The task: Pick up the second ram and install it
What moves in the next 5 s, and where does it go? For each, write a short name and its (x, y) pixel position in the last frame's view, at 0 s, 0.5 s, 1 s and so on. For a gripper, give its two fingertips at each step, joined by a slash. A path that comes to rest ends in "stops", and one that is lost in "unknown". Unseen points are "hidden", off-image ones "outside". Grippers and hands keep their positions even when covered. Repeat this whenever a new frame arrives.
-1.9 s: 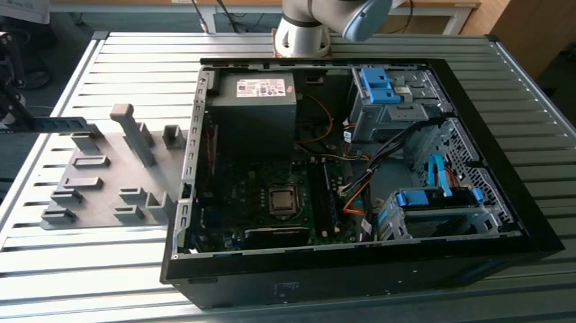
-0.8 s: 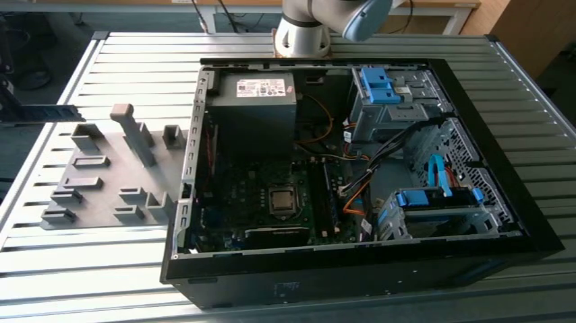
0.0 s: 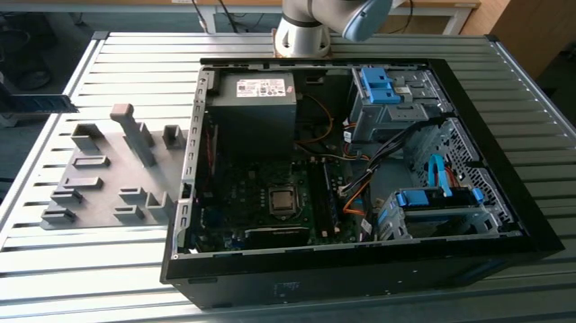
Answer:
blue RAM stick: (12, 104) (5, 98) (2, 93) (2, 93) (5, 93) (8, 93) (12, 93) (15, 93) (20, 93) (24, 93) (29, 93)
gripper: (10, 108)/(9, 110) (4, 101)/(2, 103) (1, 98)/outside (1, 98)/outside (4, 98)/(3, 100) (9, 98)/(7, 100) (13, 98)/(11, 100) (16, 98)/(15, 100) (20, 98)/(18, 100) (24, 98)/(23, 100) (30, 97)/(28, 100)

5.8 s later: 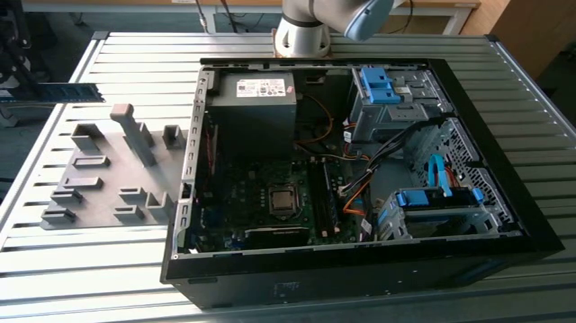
blue RAM stick: (36, 93) (41, 93) (45, 93) (49, 93) (53, 93) (58, 93) (62, 93) (65, 93) (69, 93) (73, 94) (77, 94)
gripper: (36, 97)/(35, 100) (41, 97)/(40, 100) (45, 97)/(44, 100) (50, 98)/(48, 100) (54, 98)/(53, 100) (58, 98)/(57, 100) (62, 98)/(61, 100) (66, 98)/(65, 100) (70, 98)/(69, 100) (73, 98)/(72, 100) (78, 98)/(77, 100)

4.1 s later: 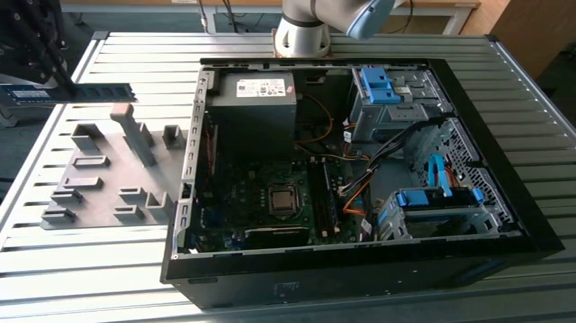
blue RAM stick: (70, 93) (74, 94) (78, 94) (81, 94) (85, 94) (89, 94) (94, 94) (98, 94) (104, 94) (111, 94) (127, 94)
gripper: (70, 98)/(69, 100) (74, 98)/(73, 100) (79, 98)/(78, 100) (82, 98)/(81, 100) (85, 98)/(84, 101) (89, 99)/(88, 101) (93, 99)/(92, 101) (98, 99)/(97, 101) (102, 99)/(101, 101) (110, 99)/(110, 102) (126, 99)/(125, 102)

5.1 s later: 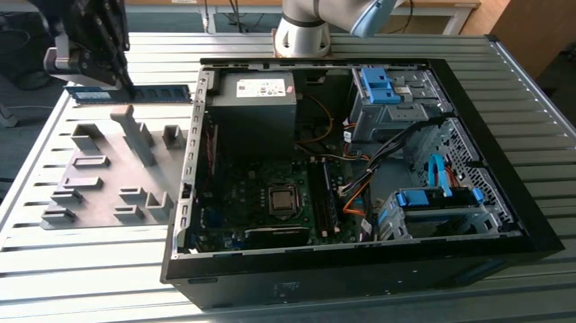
blue RAM stick: (131, 94) (148, 95) (165, 95) (185, 96) (205, 98) (225, 100) (245, 103) (265, 106) (284, 109) (297, 109) (303, 109)
gripper: (129, 99)/(128, 102) (145, 99)/(144, 102) (162, 100)/(162, 102) (182, 101)/(182, 103) (202, 102)/(201, 105) (221, 105)/(221, 107) (240, 107)/(240, 110) (258, 110)/(258, 112) (276, 112)/(276, 115) (293, 113)/(293, 115) (295, 112)/(295, 115)

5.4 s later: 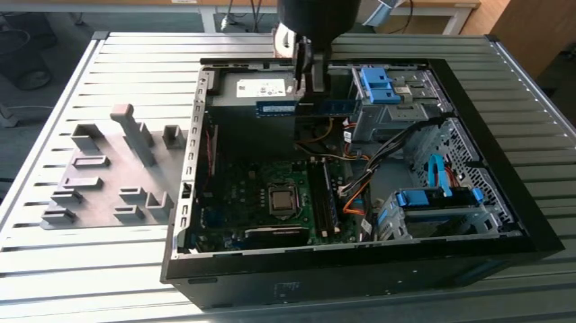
blue RAM stick: (307, 109) (328, 109) stops
gripper: (302, 112)/(302, 115) (319, 112)/(319, 114) stops

